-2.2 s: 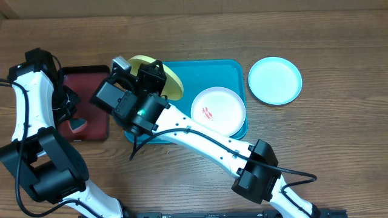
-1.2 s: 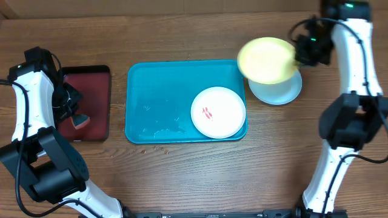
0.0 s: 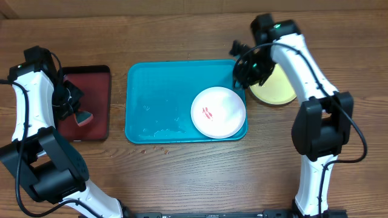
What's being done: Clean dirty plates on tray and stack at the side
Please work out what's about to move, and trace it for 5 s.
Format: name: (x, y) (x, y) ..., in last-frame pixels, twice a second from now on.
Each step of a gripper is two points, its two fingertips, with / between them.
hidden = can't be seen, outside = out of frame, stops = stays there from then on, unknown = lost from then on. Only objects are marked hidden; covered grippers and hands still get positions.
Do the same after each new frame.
white plate: (218, 112) (218, 112) (215, 113) (191, 115) (169, 119) (164, 123) (166, 119) (170, 111) (173, 107) stops
green and red sponge: (79, 114) (79, 113) (79, 113) (83, 111) (87, 112) (83, 108) (96, 99) (140, 96) (167, 97) (173, 103) (155, 109)
robot's left gripper: (75, 111)/(76, 111) (76, 111)/(76, 111) (76, 111)/(76, 111) (77, 107)/(78, 107) (86, 112)/(87, 111) (85, 114)/(85, 114) (88, 87)/(88, 87) (145, 90)/(145, 90) (175, 98)/(175, 98) (174, 101)/(174, 101) (147, 109)/(148, 109)
robot's right gripper: (234, 91)/(243, 86) (235, 101)/(242, 95) (238, 105)/(238, 105) (212, 106)/(212, 106) (191, 113)/(191, 113) (189, 113)/(189, 113) (193, 109)/(193, 109) (197, 103)/(203, 103) (199, 104)/(199, 104) stops

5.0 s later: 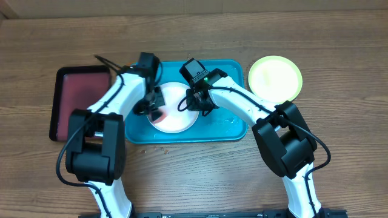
white plate: (172, 107) (173, 106) (178, 106) (177, 107) (175, 108) (173, 109) (173, 109) (173, 108) (176, 102) (188, 83) (201, 64)
green and red sponge: (155, 110) (160, 101) (175, 102) (181, 108) (168, 105) (133, 91) (86, 103) (91, 113) stops
robot's left gripper: (149, 110)/(149, 110) (165, 98)/(166, 98) (178, 100)/(178, 100) (189, 107)/(190, 107) (162, 117)/(162, 117) (130, 85)/(131, 85) (80, 98)/(80, 98) (87, 110)/(91, 106) (81, 95)/(93, 86) (75, 97)/(99, 79) (76, 97)/(100, 79)
robot's right gripper: (200, 105)/(200, 105) (200, 106)/(200, 106) (204, 105)/(205, 105) (204, 104)/(205, 104) (200, 107)/(200, 107) (200, 107)/(200, 107) (199, 106)/(200, 106) (200, 106)/(200, 106) (200, 94)/(200, 94) (216, 58)/(216, 58) (215, 45)/(215, 45)

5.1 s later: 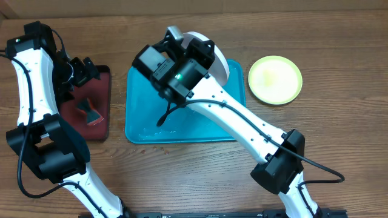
white plate: (203, 61) (209, 61) (241, 66) (280, 72) (278, 75) (276, 79) stops
robot's right gripper: (213, 45)/(213, 45) (219, 48)/(219, 48) (311, 58)/(311, 58) (305, 77)/(307, 78) (295, 74)/(320, 85) (298, 78)/(331, 84) (290, 91)/(322, 96) (290, 91)/(322, 96) (289, 98)/(324, 96) (272, 131)/(303, 121) (264, 135)/(294, 121)

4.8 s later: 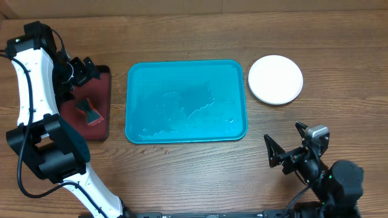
robot's left gripper: (76, 97)/(100, 78) (76, 97)/(100, 78) (76, 97)/(100, 78) (76, 97)/(100, 78) (76, 97)/(100, 78) (76, 97)/(100, 78) (76, 97)/(100, 78) (75, 98)/(99, 80) (71, 102)/(97, 83) (100, 102)/(132, 95) (99, 130)/(136, 131)
robot's right gripper: (265, 135)/(295, 122) (266, 131)/(297, 119) (274, 124)/(306, 116) (280, 123)/(312, 120) stops

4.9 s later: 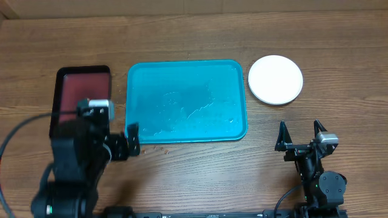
robot's left gripper: (99, 126)/(136, 126) (105, 125)/(141, 130) (107, 125)/(141, 127) (110, 127)/(141, 128) (105, 129)/(137, 127) stops

